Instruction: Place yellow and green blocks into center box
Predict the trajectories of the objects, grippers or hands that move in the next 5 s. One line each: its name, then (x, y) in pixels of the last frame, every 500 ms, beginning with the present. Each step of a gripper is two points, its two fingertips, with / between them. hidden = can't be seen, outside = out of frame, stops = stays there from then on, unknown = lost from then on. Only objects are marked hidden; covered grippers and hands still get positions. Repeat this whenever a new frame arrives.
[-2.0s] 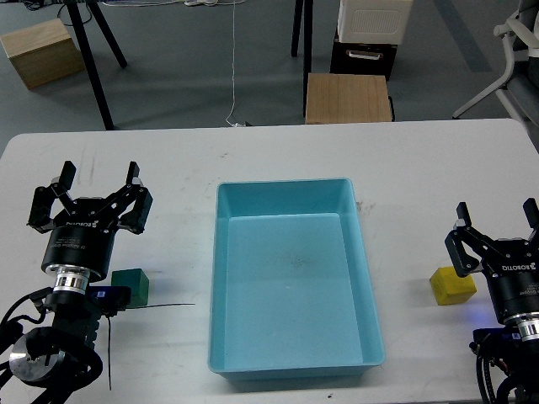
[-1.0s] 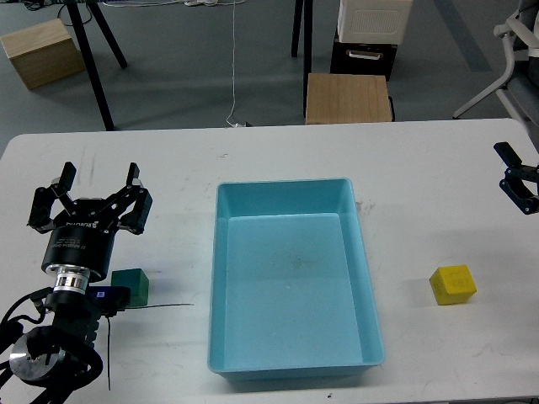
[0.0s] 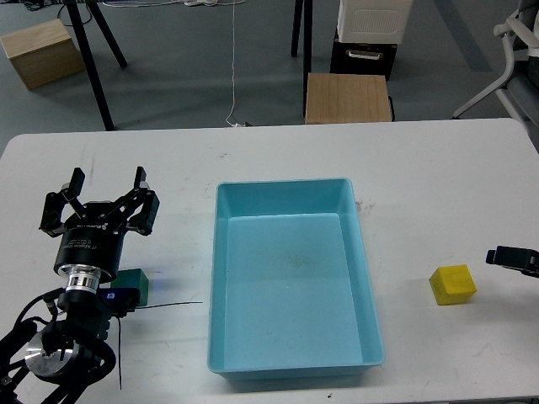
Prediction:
yellow block: (453, 284) (453, 284) (451, 285) (455, 282) (435, 181) (342, 157) (312, 247) (295, 281) (297, 310) stops
robot's left gripper: (87, 171)/(143, 170) (86, 172)/(143, 171) (86, 172)/(142, 171) (86, 172)/(142, 172) (86, 174)/(142, 173) (85, 173)/(141, 173) (78, 170)/(134, 168) (72, 166)/(130, 163) (44, 115)/(107, 119) outside/(36, 37) outside/(67, 23)
robot's right gripper: (488, 254)/(532, 268) (435, 262)/(478, 267) (433, 275)/(473, 278) (451, 290)/(461, 291) (434, 190)/(436, 190) (336, 170)/(337, 169) (304, 285)/(304, 280) (304, 303)/(306, 261) (309, 243)/(323, 200) (315, 28)/(336, 23) outside/(474, 5)

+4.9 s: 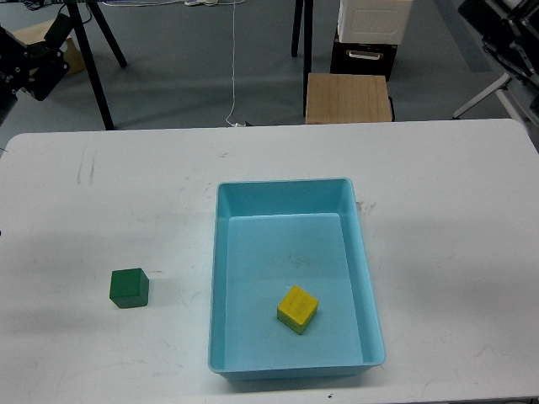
green block: (130, 288) (130, 288) (130, 288) (130, 288) (130, 288) (130, 284) (135, 209) (176, 152) (268, 232) (321, 289) (321, 297)
robot's left gripper: outside/(55, 11) outside/(65, 11) (159, 137)/(125, 109) (146, 267)/(123, 229) (130, 291)/(109, 255) (138, 286)/(125, 264) (141, 247)/(136, 239) (185, 148)/(180, 137) (290, 244)/(289, 231) (331, 296)/(330, 281) (329, 295)/(327, 277)
robot's right gripper: outside outside/(537, 113) outside outside outside outside outside outside outside stops

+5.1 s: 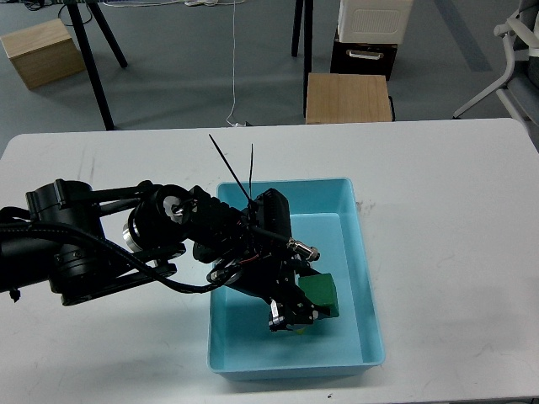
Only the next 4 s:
robot's left gripper: (328, 300)/(325, 278) (324, 308)/(317, 267) (318, 293)/(314, 273) (316, 305)/(308, 261) (319, 226)/(301, 177) (309, 125)/(293, 132) (141, 58)/(183, 100) (76, 122)/(138, 140) unknown
robot's right gripper: outside outside outside outside outside outside outside/(494, 92) outside/(513, 128) unknown

